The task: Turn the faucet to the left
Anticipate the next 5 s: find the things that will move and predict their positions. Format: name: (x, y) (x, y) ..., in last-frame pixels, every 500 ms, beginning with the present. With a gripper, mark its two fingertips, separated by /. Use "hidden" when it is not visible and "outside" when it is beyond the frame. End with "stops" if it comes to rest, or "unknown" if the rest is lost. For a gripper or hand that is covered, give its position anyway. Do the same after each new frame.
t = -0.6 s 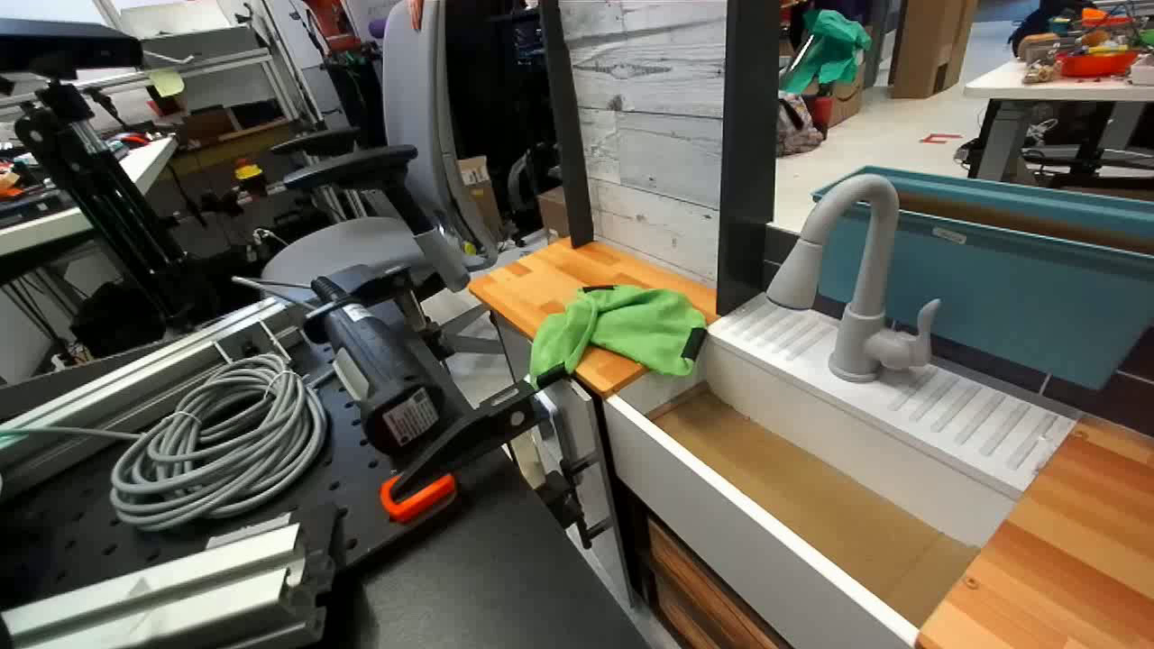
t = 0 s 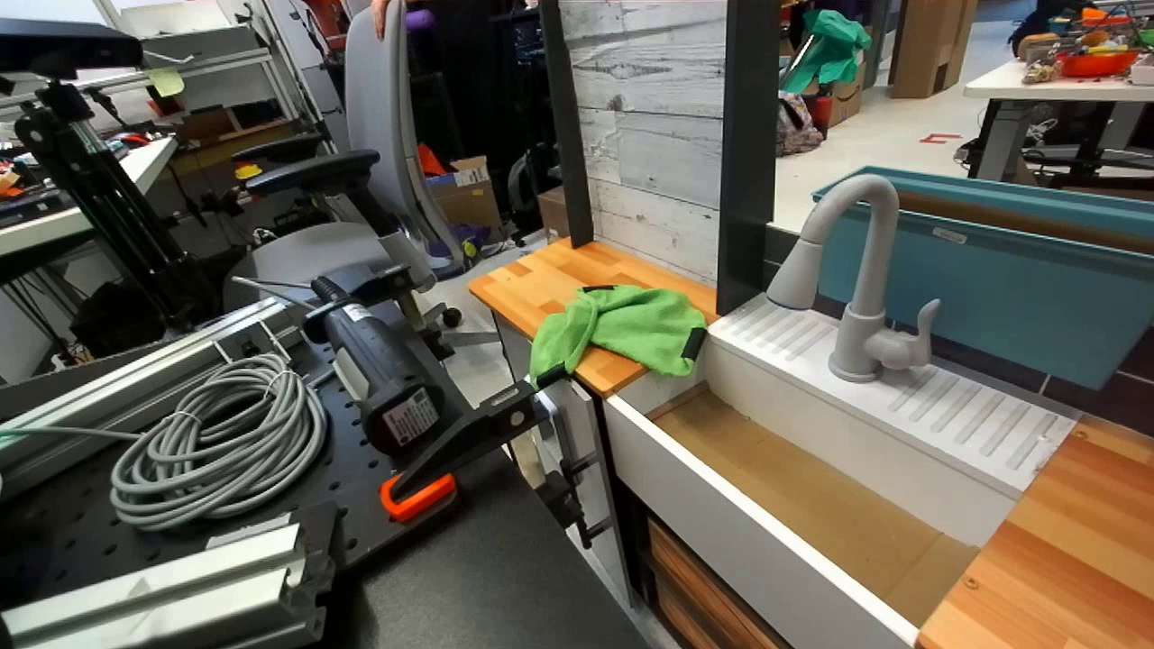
black robot gripper: outside outside outside (730, 110)/(808, 133) (758, 158)/(839, 185) (792, 216)/(861, 246) (804, 237)/(837, 263) (800, 238)/(817, 257) (795, 225)/(806, 242) (802, 205)/(810, 220) (808, 191)/(813, 204)

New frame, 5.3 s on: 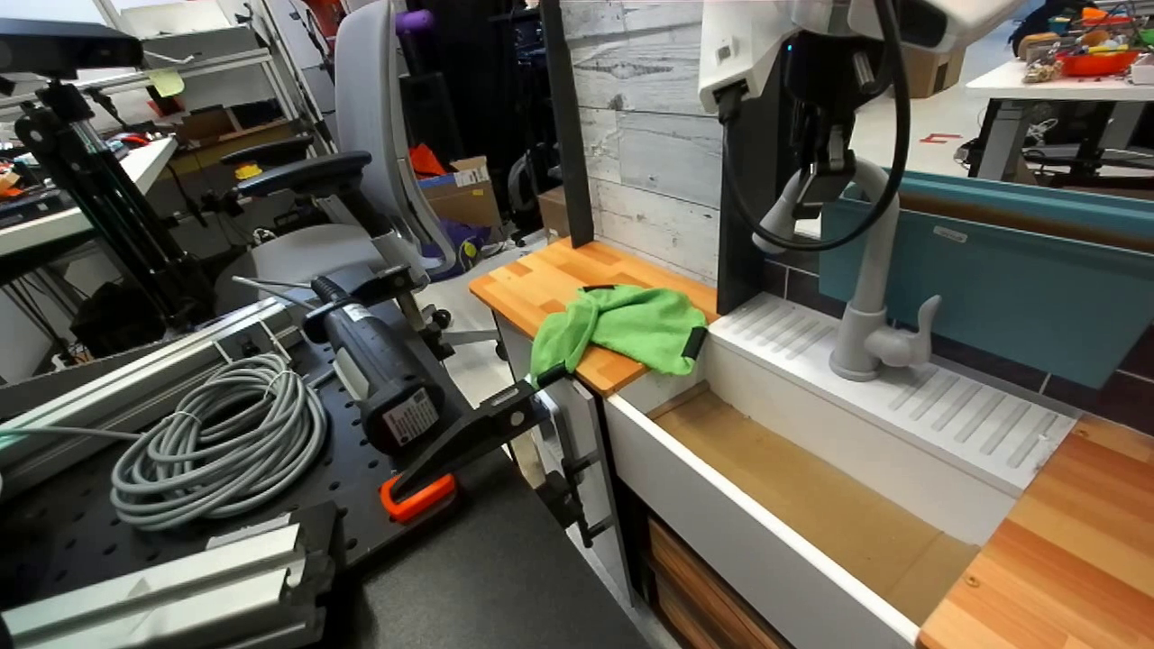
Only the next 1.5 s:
black robot gripper: (808, 191)/(813, 204) (808, 176)/(818, 207) (787, 170)/(827, 219) (772, 166)/(833, 227)

